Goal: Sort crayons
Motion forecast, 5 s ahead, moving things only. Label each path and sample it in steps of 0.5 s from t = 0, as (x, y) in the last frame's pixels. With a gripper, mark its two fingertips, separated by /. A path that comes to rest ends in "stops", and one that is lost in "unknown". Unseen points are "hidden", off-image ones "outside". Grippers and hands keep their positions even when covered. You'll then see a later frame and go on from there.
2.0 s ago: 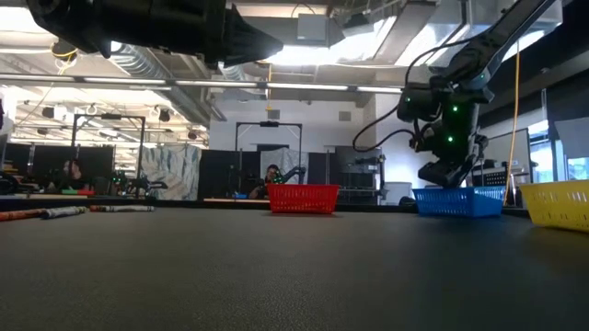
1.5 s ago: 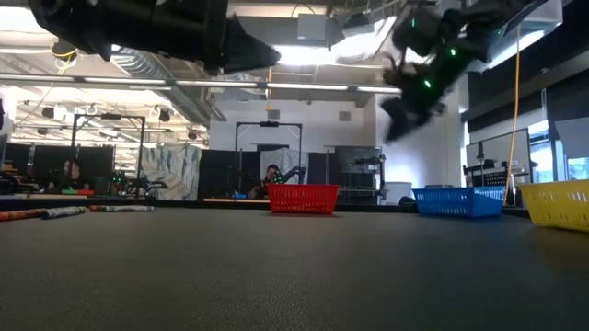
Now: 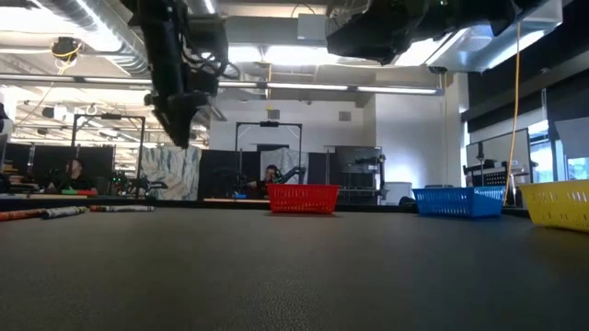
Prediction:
red crayon: (115, 209) (115, 209) (115, 209) (114, 209) (113, 209) (115, 209) (115, 209) (124, 199) (172, 148) (221, 97) (255, 31)
left gripper: (185, 149)/(187, 146) (142, 179)/(145, 177) (127, 196)/(121, 192) (128, 210)/(121, 206) (126, 210)/(120, 206) (128, 205)/(122, 202) (124, 211)/(119, 207) (131, 200)/(129, 198) (180, 143)/(178, 143) (229, 86)/(226, 88) (258, 17)/(256, 23)
right gripper: (327, 40)/(329, 51) (329, 44)/(329, 54) (328, 43)/(329, 53) (328, 43)/(329, 54) (328, 44)/(329, 54) (328, 46)/(329, 55) (329, 46)/(329, 55) (328, 46)/(329, 55) (328, 43)/(329, 55) (328, 41)/(329, 55) (298, 30)/(302, 46)

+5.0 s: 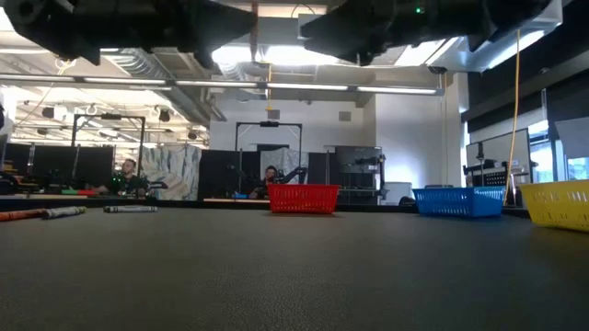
red crayon: (254, 31) (261, 28) (267, 28) (295, 90) (319, 149) hidden hidden hidden hidden hidden hidden
left gripper: (258, 17)/(256, 23) (264, 11)/(261, 16) (269, 16)/(267, 23) (264, 70)/(261, 75) (262, 87)/(258, 90) (253, 105)/(250, 106) (241, 128)/(239, 128) (223, 153)/(221, 150) (163, 179)/(163, 176) (150, 197)/(150, 193) (141, 213)/(140, 209)
right gripper: (300, 29)/(304, 46) (272, 31)/(276, 43) (256, 41)/(259, 48) (292, 107)/(295, 109) (320, 165)/(322, 166) (323, 149)/(325, 151) (320, 108)/(321, 112) (318, 72)/(319, 77) stops

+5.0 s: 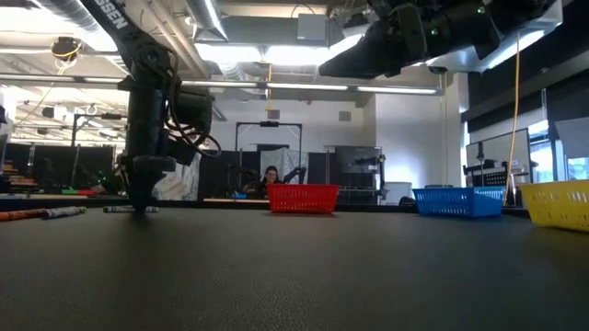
blue-gray crayon: (133, 210) (144, 207) (230, 147) (296, 52) (311, 48) (313, 46) (359, 66) (405, 93) (433, 141) (446, 177) hidden
left gripper: (140, 214)/(139, 211) (150, 211)/(149, 207) (237, 145)/(235, 143) (303, 45)/(300, 49) (320, 30)/(318, 36) (319, 31)/(317, 38) (306, 56)/(302, 61) (299, 67)/(295, 71) stops
right gripper: (318, 69)/(320, 74) (318, 68)/(320, 72) (318, 70)/(320, 74) (321, 57)/(318, 70) (296, 45)/(294, 52) (294, 49)/(296, 53) (347, 74)/(349, 78) (397, 104)/(400, 107) (430, 153)/(433, 154) (449, 191)/(450, 191) (457, 196)/(453, 195)

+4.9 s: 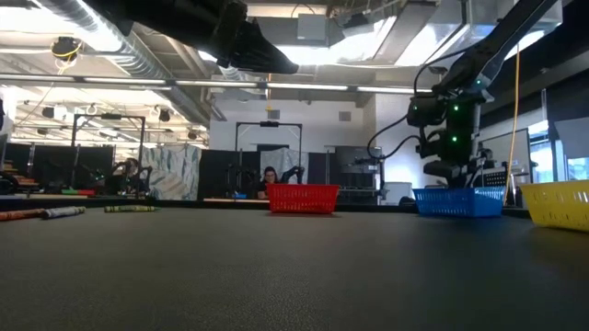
yellow crayon: (131, 209) (131, 209) (131, 209) (131, 209) (131, 209) (131, 209) (132, 209) (172, 179) (263, 110) (305, 79) (313, 56)
left gripper: (299, 67)/(295, 71) (299, 67)/(295, 71) (250, 102)/(250, 102) (202, 136)/(204, 132) (166, 179)/(161, 177) (147, 214)/(144, 210) (147, 213)/(145, 210) (186, 177)/(184, 175) (275, 98)/(272, 100) (315, 60)/(312, 65) (322, 30)/(319, 36)
right gripper: (457, 199)/(454, 197) (456, 188)/(452, 186) (402, 143)/(402, 146) (348, 99)/(352, 107) (348, 99)/(352, 108) (350, 102)/(353, 110) (350, 103)/(353, 112) (348, 99)/(352, 109) (342, 87)/(338, 103) (325, 59)/(321, 82) (313, 44)/(310, 66)

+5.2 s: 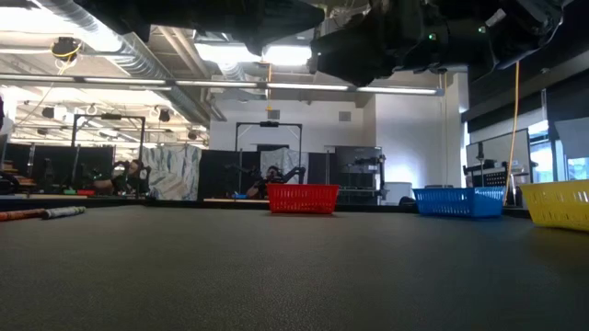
yellow crayon: (317, 42) (318, 37) (306, 39) (308, 43) (363, 50) (480, 97) (558, 143) (563, 153) hidden hidden hidden
left gripper: (325, 13)/(322, 19) (325, 9)/(322, 16) (325, 13)/(322, 19) (321, 14)/(318, 22) (297, 19)/(295, 29) (294, 23)/(292, 34) (294, 23)/(292, 34) (294, 23)/(292, 34) (290, 31)/(288, 41) (251, 76)/(250, 78) (138, 147)/(141, 143)
right gripper: (311, 44)/(307, 63) (306, 34)/(306, 42) (295, 38)/(295, 45) (295, 43)/(296, 50) (352, 58)/(355, 62) (474, 108)/(478, 110) (563, 158)/(568, 157) (577, 176)/(582, 175) (570, 182)/(575, 180) (497, 139)/(503, 137) (398, 101)/(404, 107)

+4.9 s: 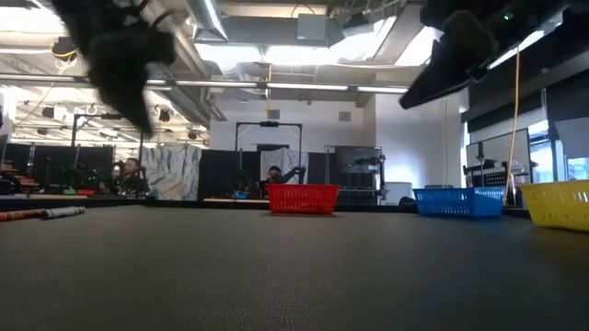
blue-gray crayon: (63, 212) (63, 212) (63, 212) (86, 214) (90, 214) (158, 154) (264, 58) (292, 17) (306, 9) (308, 11) (308, 20)
left gripper: (149, 138)/(152, 133) (94, 185)/(98, 182) (54, 222)/(59, 217) (56, 223)/(60, 218) (60, 222)/(62, 217) (129, 167)/(131, 163) (243, 86)/(246, 81) (283, 43)/(282, 39) (305, 29)/(303, 28) (307, 31)/(306, 28) (302, 25)/(300, 32)
right gripper: (399, 101)/(405, 108) (394, 98)/(399, 106) (391, 96)/(397, 104) (391, 96)/(397, 104) (388, 111)/(393, 117) (376, 96)/(381, 104) (358, 82)/(361, 93) (308, 13)/(309, 32) (317, 0)/(321, 3) (305, 0)/(306, 6) (302, 8)/(304, 15)

